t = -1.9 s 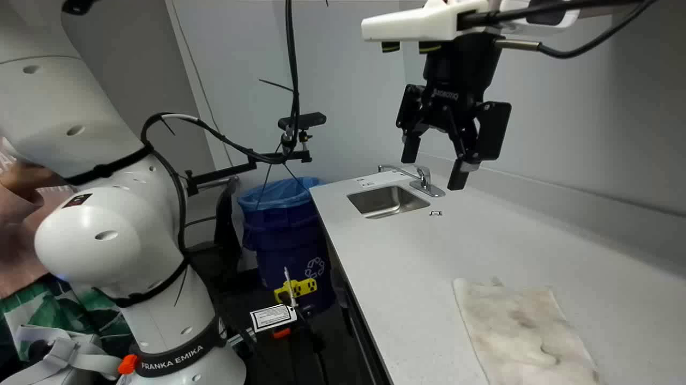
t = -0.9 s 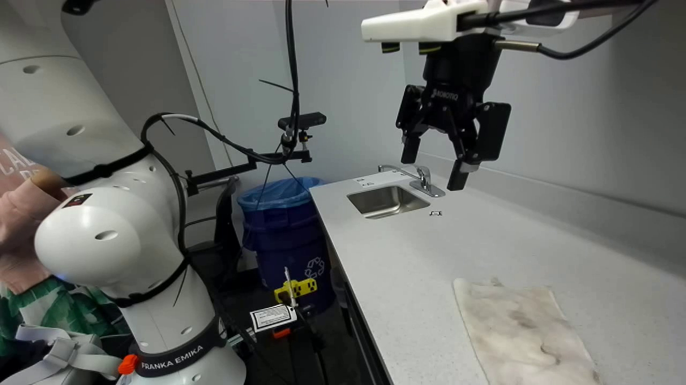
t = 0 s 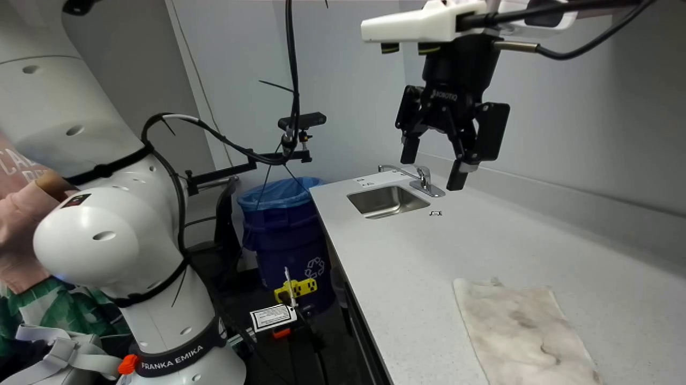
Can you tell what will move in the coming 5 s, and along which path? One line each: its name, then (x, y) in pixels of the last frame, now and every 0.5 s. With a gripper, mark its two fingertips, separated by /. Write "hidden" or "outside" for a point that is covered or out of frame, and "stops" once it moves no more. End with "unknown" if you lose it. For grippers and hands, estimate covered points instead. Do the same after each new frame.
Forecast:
gripper: (454, 190)/(410, 166) (444, 205)/(402, 180) (477, 258)/(430, 230) (570, 288)/(507, 258) (593, 301)/(527, 267) (594, 321)/(529, 281) (631, 384)/(558, 326) outside/(577, 358) outside/(561, 380) outside outside

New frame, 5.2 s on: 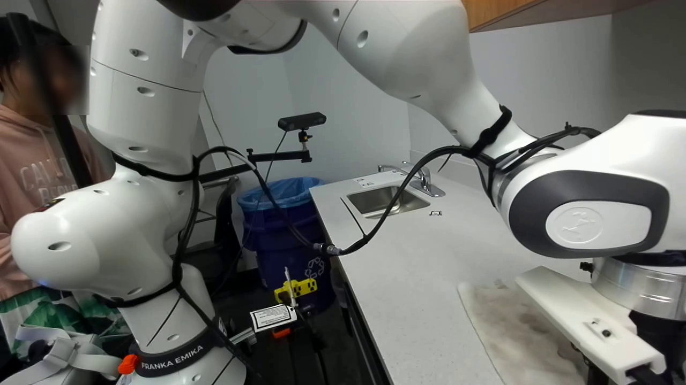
stained white towel: (533, 343) (540, 345) (541, 343) (533, 335) (522, 322) (515, 315) stops
gripper: outside outside (604, 363)/(601, 360) (558, 327)/(556, 326) (532, 297)/(530, 296) (505, 295)/(503, 294) (485, 298)/(482, 297) (495, 297)/(471, 287) (503, 280)/(465, 267) (515, 263)/(474, 253) (537, 282)/(503, 269)

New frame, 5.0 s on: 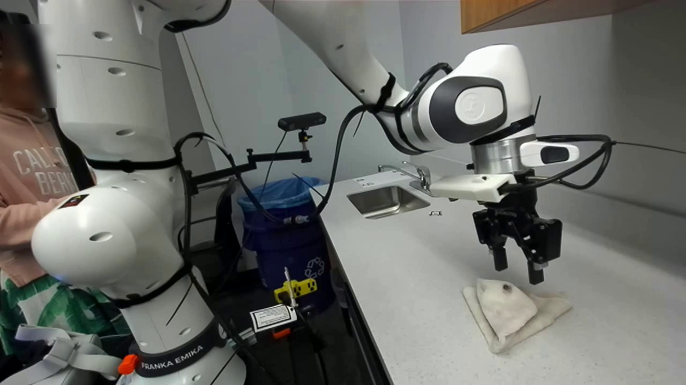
gripper: (537, 282)/(503, 269) (541, 301)/(533, 297) (537, 320)/(537, 320) (539, 322)/(539, 321) (539, 318)/(538, 317) (521, 290)/(520, 290) (533, 293)/(533, 292) (527, 307)/(527, 307) (528, 322)/(527, 321) (532, 327)/(531, 327) (529, 321)/(529, 321)

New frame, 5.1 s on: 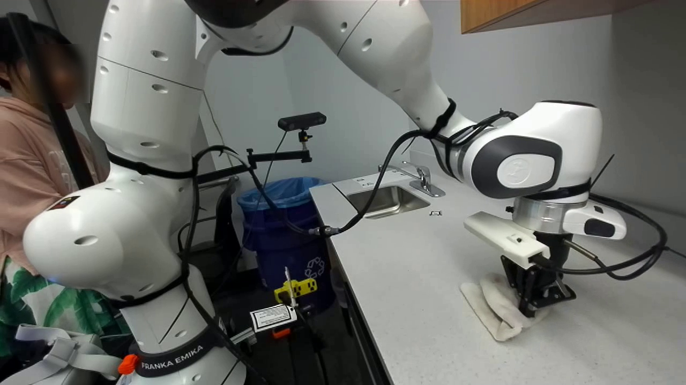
stained white towel: (506, 306) (502, 304) (497, 303) (488, 298) (471, 288) (454, 279) (442, 274) (436, 268) (434, 261) (432, 254) (431, 248)
gripper: (527, 318)/(527, 318) (517, 313)/(517, 313) (514, 312)/(514, 312) (514, 310)/(513, 310) (490, 294)/(490, 294) (474, 284)/(474, 284) (461, 276)/(461, 276) (455, 270)/(455, 270) (449, 262)/(449, 262) (446, 255)/(446, 255) (446, 248)/(445, 248)

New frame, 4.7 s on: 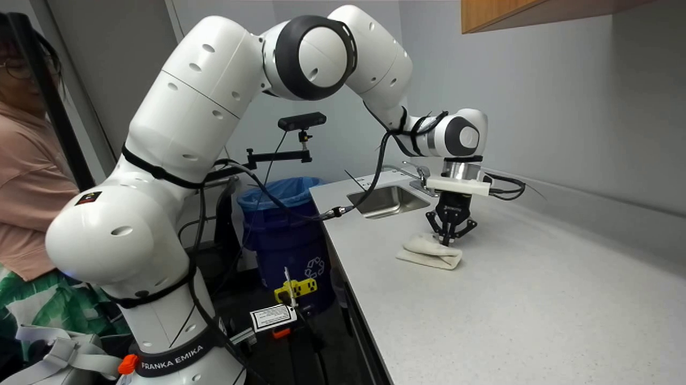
stained white towel: (431, 250) (432, 246) (432, 246) (432, 246) (429, 246) (426, 247) (427, 249) (451, 246) (485, 243) (498, 244) (496, 249)
gripper: (446, 252)/(446, 252) (446, 246)/(446, 246) (446, 245)/(446, 245) (446, 245)/(446, 245) (441, 242)/(441, 242) (433, 246)/(432, 246) (434, 251)/(434, 251) (458, 248)/(458, 248) (496, 245)/(495, 245) (508, 246)/(507, 246) (505, 252)/(505, 252)

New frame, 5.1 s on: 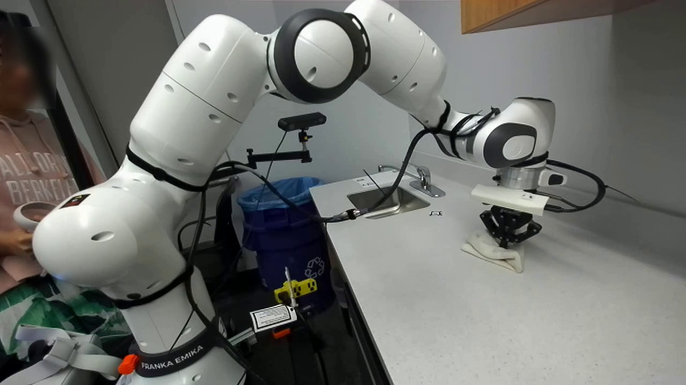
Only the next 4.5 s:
stained white towel: (495, 250) (481, 260) (455, 267) (445, 269) (467, 265) (495, 252) (510, 244) (509, 246) (490, 254) (451, 262)
gripper: (505, 253)/(504, 253) (490, 263)/(490, 263) (453, 273)/(453, 273) (441, 276)/(441, 276) (467, 271)/(467, 270) (506, 255)/(506, 255) (522, 245)/(522, 245) (521, 248)/(520, 247) (501, 258)/(500, 258) (457, 266)/(457, 266)

